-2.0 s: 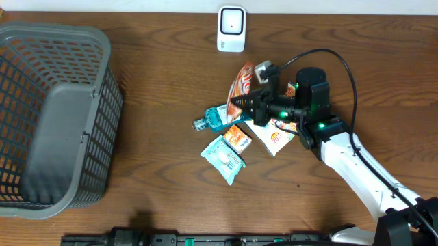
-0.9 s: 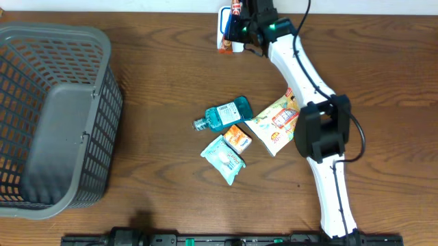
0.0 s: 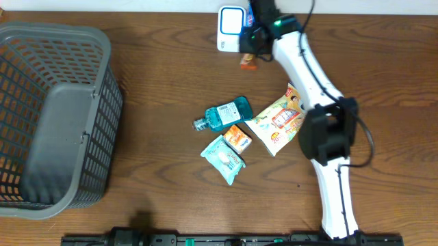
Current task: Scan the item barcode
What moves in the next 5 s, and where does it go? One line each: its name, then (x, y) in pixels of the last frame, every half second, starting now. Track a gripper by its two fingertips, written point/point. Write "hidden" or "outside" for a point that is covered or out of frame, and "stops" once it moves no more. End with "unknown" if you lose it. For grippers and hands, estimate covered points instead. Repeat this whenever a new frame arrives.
red-orange snack bar: (250, 38) (373, 40) hidden hidden hidden hidden hidden hidden hidden hidden hidden
robot's left gripper: outside (8, 195)/(101, 214) (12, 188)/(102, 206) (5, 157)/(80, 160) (16, 152)/(86, 162) (90, 129)/(142, 145) (128, 126)/(167, 141) (138, 134)/(172, 143) (141, 141)/(173, 148) (142, 145)/(173, 151) (145, 160)/(175, 164)
robot's right gripper: (254, 42)/(254, 42) (394, 42)/(394, 42) outside outside (432, 76)/outside (385, 39)/(425, 56) (364, 60)/(403, 76) (321, 85)/(356, 98) (284, 101)/(308, 118) (272, 111)/(296, 128) (283, 120)/(283, 120)

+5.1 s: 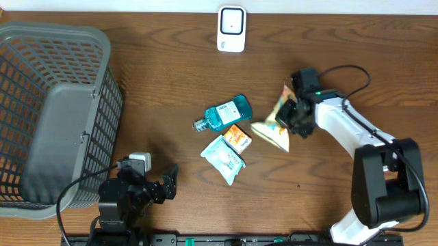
yellow snack bag: (281, 119) (285, 153) (287, 159) (286, 147) (282, 113) (282, 112) (279, 120) (274, 135) (268, 138) (263, 123) (257, 108)
robot's right gripper: (285, 129)/(285, 130) (284, 155)/(286, 158) (278, 150)/(278, 150) (281, 144)/(281, 144) (284, 97)/(289, 106) (285, 99)/(300, 125) (291, 105)/(299, 126) (288, 125)/(288, 125) (265, 149)/(265, 149) (261, 144)/(261, 144) (261, 111)/(261, 111)

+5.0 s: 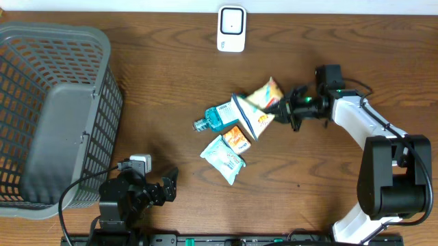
yellow snack bag: (257, 108) (260, 73) (264, 38) (262, 30) (260, 28) (317, 61) (414, 116) (421, 122) stops
robot's right gripper: (261, 111)/(261, 111) (253, 62)/(253, 62) (260, 38)/(260, 38) (246, 8)/(246, 8) (248, 16)/(248, 16) (364, 43)/(364, 43) outside (422, 57)/outside (287, 66)/(317, 83) (229, 139)/(250, 148) (233, 136)/(245, 148)

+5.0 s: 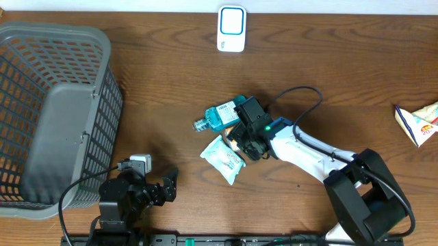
small orange packet: (237, 139) (237, 137) (266, 135) (271, 139) (272, 141) (277, 147) (281, 153) (279, 155) (261, 150) (243, 144) (242, 85)
robot's right gripper: (233, 136)/(245, 148) (241, 143)/(241, 143) (262, 129)/(275, 141) (257, 127)/(282, 131) (252, 133)/(276, 132) (257, 140)/(277, 138) (269, 139)/(269, 139) (278, 159)/(278, 159) (254, 158)/(254, 158) (244, 134)/(244, 134) (246, 77)/(246, 77)

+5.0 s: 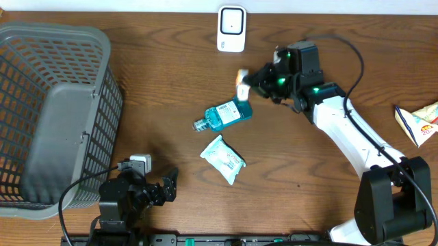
small orange packet: (242, 85) (235, 47) (231, 28) (229, 18) (234, 46) (216, 66) (216, 66) hidden hidden hidden hidden
robot's right gripper: (246, 77)/(246, 77) (238, 43)/(238, 43) (233, 10)/(233, 10) (232, 14)/(232, 14) (273, 13)/(273, 13) (264, 44)/(286, 41) (205, 66)/(232, 61) (203, 70)/(223, 68) (227, 72)/(237, 72) (342, 56)/(353, 59) (405, 82)/(430, 98)

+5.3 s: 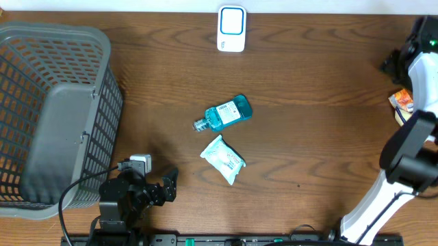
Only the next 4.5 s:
blue mouthwash bottle: (224, 113) (224, 113) (224, 113) (224, 113) (224, 113) (224, 113) (226, 115) (230, 117) (232, 114) (218, 102)
robot's right gripper: (396, 64)/(425, 84) (294, 58)/(318, 81) (205, 116)/(235, 122) (193, 114)/(215, 132) (182, 119)/(212, 117) (204, 137)/(205, 108) (207, 136)/(205, 114) (208, 123)/(208, 118) (208, 111)/(209, 106) (194, 85)/(197, 80)

